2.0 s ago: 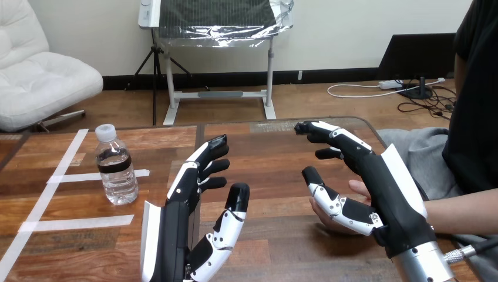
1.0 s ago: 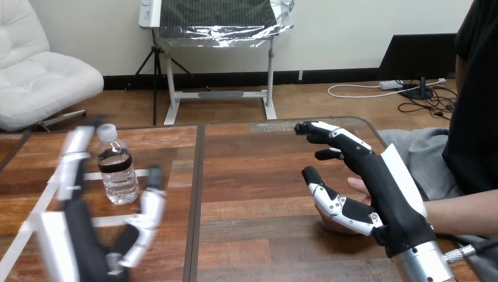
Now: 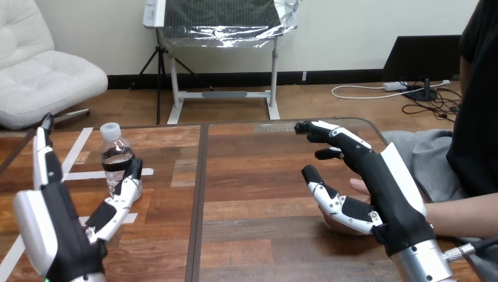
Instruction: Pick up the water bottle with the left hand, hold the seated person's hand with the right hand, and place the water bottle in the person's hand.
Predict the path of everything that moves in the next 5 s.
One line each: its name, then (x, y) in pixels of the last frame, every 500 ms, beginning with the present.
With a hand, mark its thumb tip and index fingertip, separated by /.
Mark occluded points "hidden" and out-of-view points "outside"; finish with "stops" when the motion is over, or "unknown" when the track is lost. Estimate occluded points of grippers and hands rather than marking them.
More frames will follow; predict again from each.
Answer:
left robot hand: (137, 160)/(49, 115) (140, 155)/(56, 115) (141, 141)/(65, 99) (146, 130)/(73, 86) (149, 125)/(83, 90) (149, 121)/(89, 93) (148, 120)/(92, 96) (147, 123)/(92, 103) (149, 131)/(95, 111) (151, 141)/(98, 121) (153, 152)/(100, 133)

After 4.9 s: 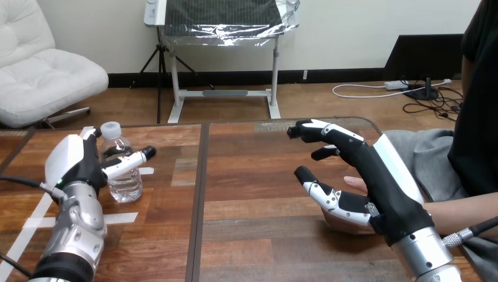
clear plastic water bottle: (120, 165) (120, 165) (128, 166) (134, 168) (138, 171) (139, 172) (143, 172) (146, 172) (150, 171) (157, 167) (166, 166)
left robot hand: (153, 150)/(100, 131) (155, 158)/(103, 139) (160, 161)/(113, 139) (158, 162)/(120, 137) (156, 162)/(124, 136) (157, 162)/(125, 137) (161, 162)/(128, 137) (164, 162)/(131, 137) (166, 162)/(134, 137) (173, 158)/(141, 132) (182, 158)/(150, 130)
right robot hand: (299, 169)/(289, 132) (302, 170)/(292, 133) (306, 170)/(296, 133) (308, 170)/(299, 133) (310, 170)/(301, 134) (310, 171)/(302, 135) (310, 171)/(302, 135) (310, 170)/(302, 135) (310, 170)/(302, 134) (310, 170)/(302, 133) (309, 176)/(303, 134)

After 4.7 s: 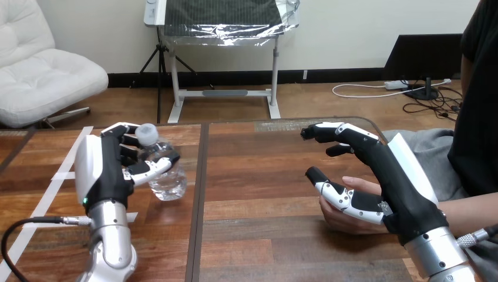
clear plastic water bottle: (161, 164) (169, 167) (177, 170) (186, 167) (195, 158) (203, 146) (208, 133) (206, 130) (207, 131) (209, 132) (212, 132)
left robot hand: (177, 156)/(144, 129) (185, 159)/(154, 131) (194, 162)/(163, 132) (203, 161)/(173, 128) (213, 152)/(182, 116) (222, 141)/(191, 101) (229, 130)/(197, 86) (228, 127)/(195, 84) (228, 129)/(196, 84) (231, 130)/(198, 86) (233, 132)/(200, 86)
right robot hand: (310, 171)/(302, 133) (308, 180)/(304, 135) (307, 190)/(305, 137) (317, 204)/(315, 143) (347, 226)/(334, 155) (373, 231)/(357, 153) (393, 212)/(380, 132) (405, 211)/(392, 129) (411, 227)/(396, 146) (416, 242)/(395, 168) (416, 250)/(392, 183)

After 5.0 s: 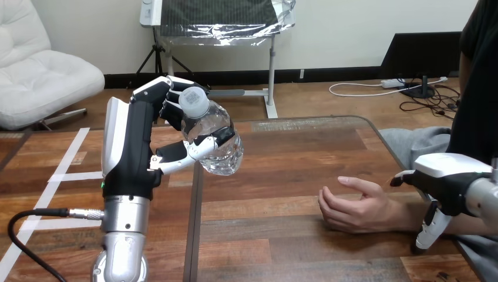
right robot hand: (416, 250)/(392, 183) (416, 254)/(395, 190) (416, 259)/(397, 198) (416, 258)/(398, 200) (415, 256)/(400, 201) (415, 255)/(401, 202) (414, 250)/(399, 203) (413, 247)/(396, 203) (410, 248)/(392, 201) (409, 246)/(393, 200) (407, 240)/(396, 201)
person's hand: (338, 179)/(324, 188) (338, 180)/(325, 188) (337, 181)/(325, 189) (335, 181)/(324, 188) (335, 181)/(324, 189) (335, 181)/(324, 189) (334, 185)/(323, 192) (332, 188)/(322, 196) (327, 186)/(318, 194) (325, 183)/(316, 192) (323, 185)/(315, 194)

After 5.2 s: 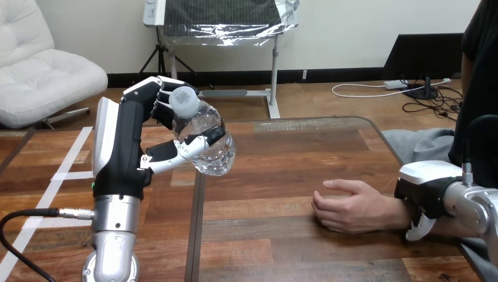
clear plastic water bottle: (202, 132) (202, 132) (201, 132) (202, 134) (220, 139) (249, 144) (276, 150) (295, 152) (305, 149) (310, 146) (315, 144)
left robot hand: (223, 130)/(193, 87) (223, 130)/(192, 87) (221, 129)/(191, 87) (223, 131)/(193, 89) (240, 136)/(209, 92) (269, 142)/(238, 96) (297, 149)/(267, 101) (317, 152)/(288, 104) (327, 149)/(298, 100) (334, 146)/(305, 96) (339, 144)/(310, 94)
right robot hand: (406, 238)/(397, 202) (403, 237)/(398, 203) (402, 236)/(398, 201) (398, 233)/(395, 195) (390, 224)/(392, 179) (389, 210)/(390, 159) (384, 199)/(384, 143) (377, 194)/(376, 134) (371, 192)/(370, 130) stops
person's hand: (324, 183)/(316, 192) (321, 183)/(314, 193) (322, 181)/(316, 190) (323, 172)/(315, 181) (316, 161)/(310, 167) (313, 153)/(304, 171) (310, 143)/(303, 180) (308, 134)/(300, 184) (306, 130)/(289, 176) (308, 128)/(289, 172) (312, 127)/(294, 170)

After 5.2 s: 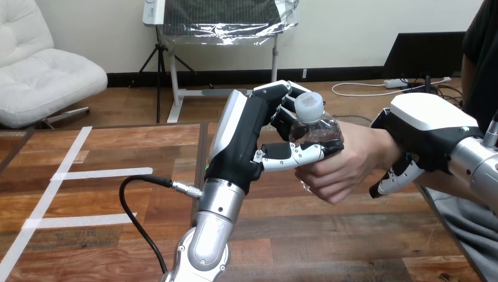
clear plastic water bottle: (317, 143) (322, 146) (328, 148) (333, 150) (335, 155) (336, 161) (336, 167) (336, 174) (340, 166) (344, 163) (346, 160)
left robot hand: (342, 144)/(312, 93) (350, 152)/(323, 94) (359, 161)/(335, 95) (367, 169)/(346, 95) (371, 161)/(338, 82) (369, 155)/(332, 78) (357, 153)/(326, 86) (345, 151)/(321, 94) (308, 150)/(293, 104) (272, 160)/(262, 118) (255, 162)/(247, 120)
right robot hand: (373, 192)/(372, 128) (372, 193)/(363, 124) (371, 193)/(354, 121) (370, 194)/(345, 118) (370, 198)/(343, 119) (370, 201)/(342, 120) (367, 200)/(342, 120) (365, 199)/(342, 121) (329, 175)/(324, 109) (316, 155)/(314, 100) (306, 161)/(298, 115)
person's hand: (314, 126)/(296, 169) (317, 129)/(300, 167) (319, 132)/(305, 166) (321, 136)/(309, 164) (323, 139)/(314, 173) (326, 144)/(318, 178) (329, 150)/(319, 180) (331, 155)/(320, 181) (334, 153)/(322, 171) (338, 151)/(326, 167) (342, 147)/(329, 162)

